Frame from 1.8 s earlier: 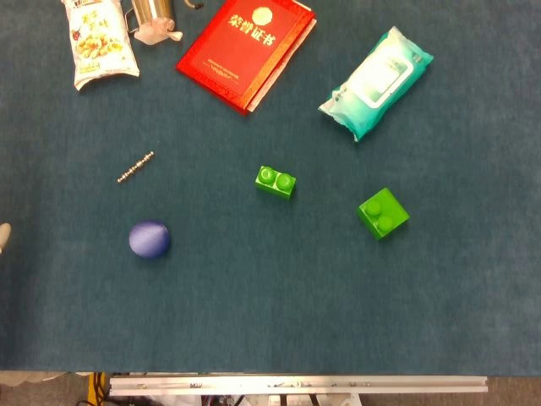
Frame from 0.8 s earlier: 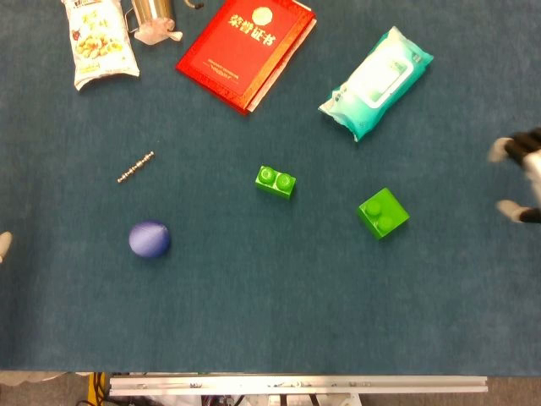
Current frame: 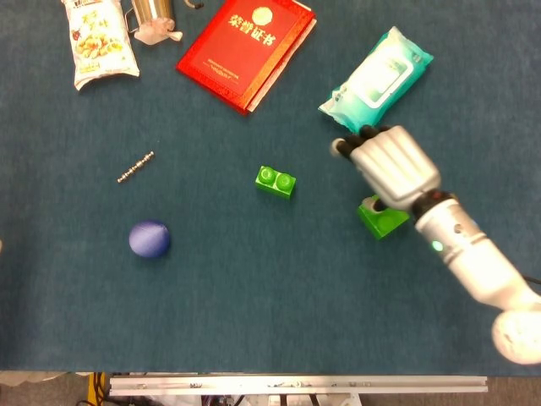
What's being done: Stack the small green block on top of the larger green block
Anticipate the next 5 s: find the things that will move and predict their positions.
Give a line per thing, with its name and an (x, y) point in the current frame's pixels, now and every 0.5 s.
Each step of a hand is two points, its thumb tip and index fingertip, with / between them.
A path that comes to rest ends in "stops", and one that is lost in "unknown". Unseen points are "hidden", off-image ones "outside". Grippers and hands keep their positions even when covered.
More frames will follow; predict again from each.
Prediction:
small green two-stud block: (276, 182) (276, 182) (276, 182) hidden (276, 198) (276, 197) (278, 195) (286, 187) (328, 200) (388, 204) (432, 210)
right robot hand: (366, 203)/(336, 151) (322, 211)/(278, 148) (303, 208)/(261, 151) (289, 222)/(243, 173) (292, 222)/(246, 179) (294, 217)/(250, 176) (292, 208)/(257, 174) (296, 198)/(267, 169) (337, 211)/(308, 185) (396, 217)/(367, 190) (440, 222)/(411, 195)

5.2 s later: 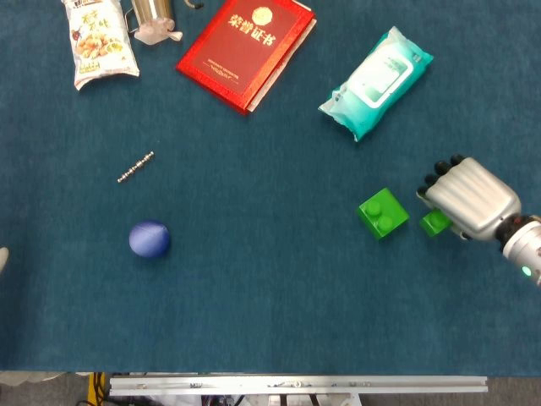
small green two-stud block: (443, 217) (432, 216) (412, 200) (391, 174) (386, 168) (388, 179) (379, 189) (371, 193) (366, 195) (364, 196) (363, 199)
larger green curved block: (383, 213) (382, 211) (374, 203) (357, 193) stops
right robot hand: (452, 227)/(423, 200) (443, 226)/(414, 200) (422, 210)/(394, 185) (401, 187)/(374, 158) (395, 181)/(370, 152) (391, 193)/(370, 164) (383, 202)/(362, 171) (378, 206)/(356, 174) (375, 207)/(352, 175) (374, 208)/(349, 176) (371, 209)/(346, 177)

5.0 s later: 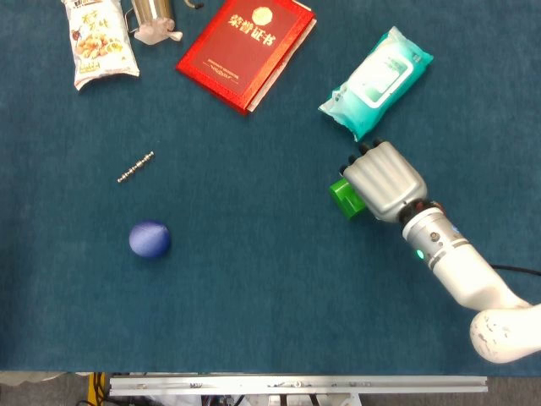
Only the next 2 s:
right robot hand: (371, 209)/(346, 177) (370, 210)/(344, 178) (374, 217)/(322, 150) (419, 175)/(388, 116) (539, 188)/(538, 128)

